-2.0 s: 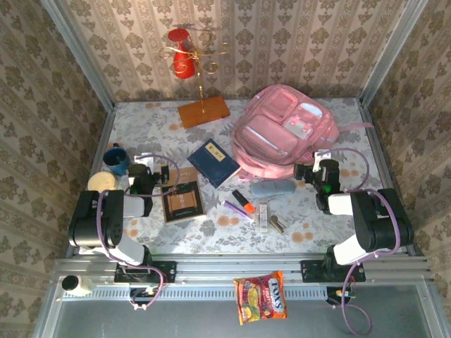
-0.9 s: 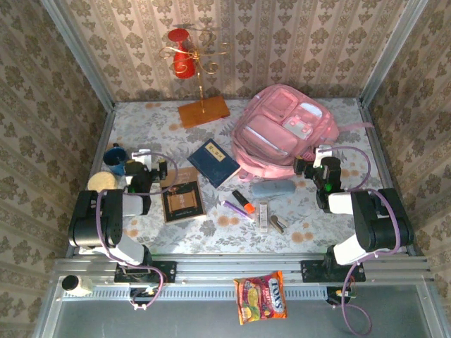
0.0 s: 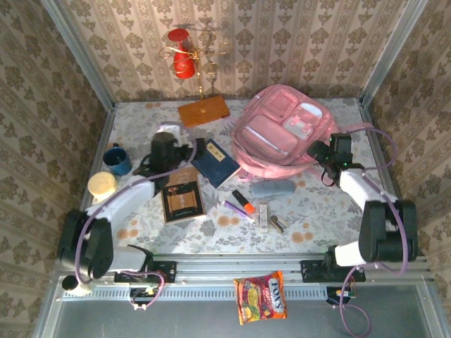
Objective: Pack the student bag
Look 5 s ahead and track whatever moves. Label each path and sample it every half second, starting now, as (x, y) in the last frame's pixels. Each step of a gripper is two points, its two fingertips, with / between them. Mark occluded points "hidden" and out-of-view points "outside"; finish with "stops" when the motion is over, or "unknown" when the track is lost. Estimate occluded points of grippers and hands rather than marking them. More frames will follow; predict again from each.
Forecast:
pink backpack: (283, 132) (285, 131) (288, 131) (286, 132) (276, 131) (264, 133) (256, 133) (252, 132) stops
robot's left gripper: (179, 142)/(201, 140) (236, 156)/(255, 156) (250, 157)/(256, 156) (246, 151)/(246, 151) (236, 141)/(236, 141) (206, 133)/(215, 131) (222, 156)/(234, 160) (259, 174)/(266, 179) (260, 159)/(265, 162) (261, 154)/(266, 157) (266, 153)/(268, 154)
robot's right gripper: (315, 148)/(331, 161) (311, 153)/(320, 160) (306, 153)/(307, 154) (319, 145)/(330, 155) (311, 146)/(319, 157) (301, 149)/(301, 150) (285, 142)/(285, 143) stops

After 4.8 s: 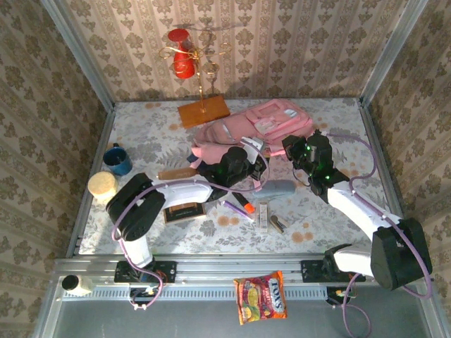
pink backpack: (252, 132) (252, 133) (250, 134) (249, 135) (250, 136) (253, 135) (259, 134) (263, 134) (264, 134) (267, 134) (270, 133)
dark blue book: (214, 163) (214, 163) (214, 163) (214, 163) (214, 163) (215, 163) (220, 165) (225, 169) (227, 172) (229, 173) (231, 175)
robot's left gripper: (264, 153)/(268, 155) (266, 156)/(266, 156) (254, 161)/(254, 161) (252, 163)/(252, 163) (236, 163)/(236, 163) (223, 164)/(223, 164) (241, 170)/(241, 170) (253, 168)/(253, 168) (256, 171)/(256, 171) (244, 170)/(244, 170) (238, 166)/(238, 166)
robot's right gripper: (283, 140)/(284, 140) (284, 144)/(285, 144) (284, 147)/(284, 148) (283, 150)/(284, 150) (285, 151)/(286, 152) (290, 150)/(291, 150) (297, 142)/(303, 145) (281, 157)/(295, 169) (274, 157)/(280, 166) (291, 159)/(291, 160) (294, 154)/(294, 154)

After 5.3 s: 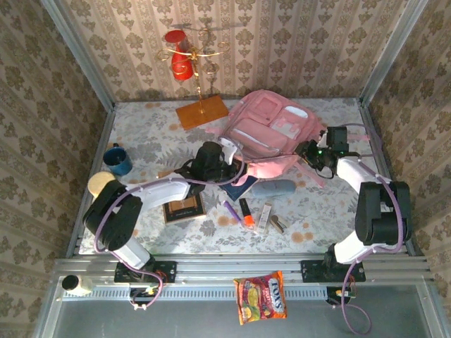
pink backpack: (271, 133) (275, 134) (278, 136) (280, 137) stops
robot's left gripper: (248, 165)/(248, 165) (259, 166)/(259, 166) (255, 169)/(255, 169) (243, 163)/(243, 163) (268, 162)/(275, 170) (268, 162)/(272, 168) (268, 164)/(269, 165) (259, 166)/(259, 166) (259, 167)/(259, 167) (262, 170)/(265, 172) (266, 170)/(270, 173)
robot's right gripper: (296, 151)/(302, 156) (282, 163)/(294, 177) (293, 165)/(293, 165) (306, 163)/(307, 163) (302, 162)/(302, 163) (301, 163)/(301, 163) (301, 163)/(301, 164) (301, 163)/(301, 163) (302, 163)/(303, 164) stops

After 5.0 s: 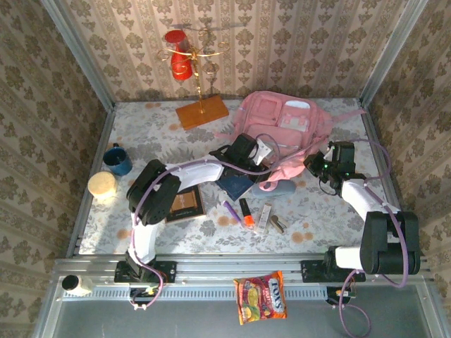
robot's left gripper: (266, 170)/(270, 173) (261, 166)/(261, 166) (257, 164)/(262, 168) (269, 168)/(277, 172) (270, 169)/(277, 171) (270, 167)/(277, 168) (269, 169)/(274, 169) (268, 170)/(272, 172) (264, 166)/(264, 166) (251, 165)/(252, 165) (268, 169)/(273, 172)

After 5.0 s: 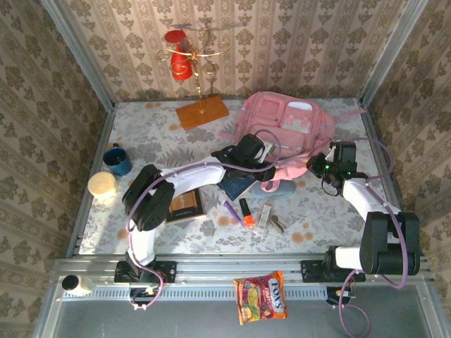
robot's left gripper: (267, 169)/(273, 172) (268, 169)/(275, 171) (269, 167)/(274, 167) (268, 171)/(274, 172) (270, 170)/(271, 171) (264, 165)/(264, 165) (259, 165)/(259, 165) (248, 167)/(249, 168) (267, 165)/(274, 168) stops

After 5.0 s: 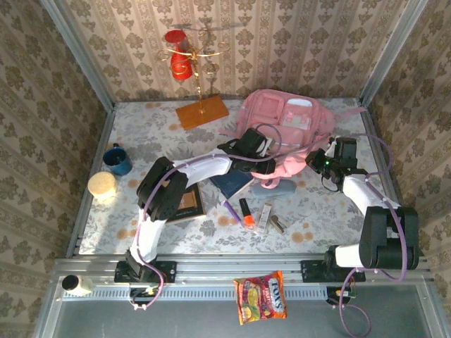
robot's left gripper: (270, 166)/(273, 167) (268, 163)/(272, 164) (268, 166)/(272, 166) (266, 162)/(266, 162) (262, 161)/(262, 161) (243, 163)/(243, 163) (262, 160)/(268, 162) (263, 162)/(270, 165) (262, 164)/(268, 167) (265, 166)/(265, 166) (265, 164)/(265, 164)

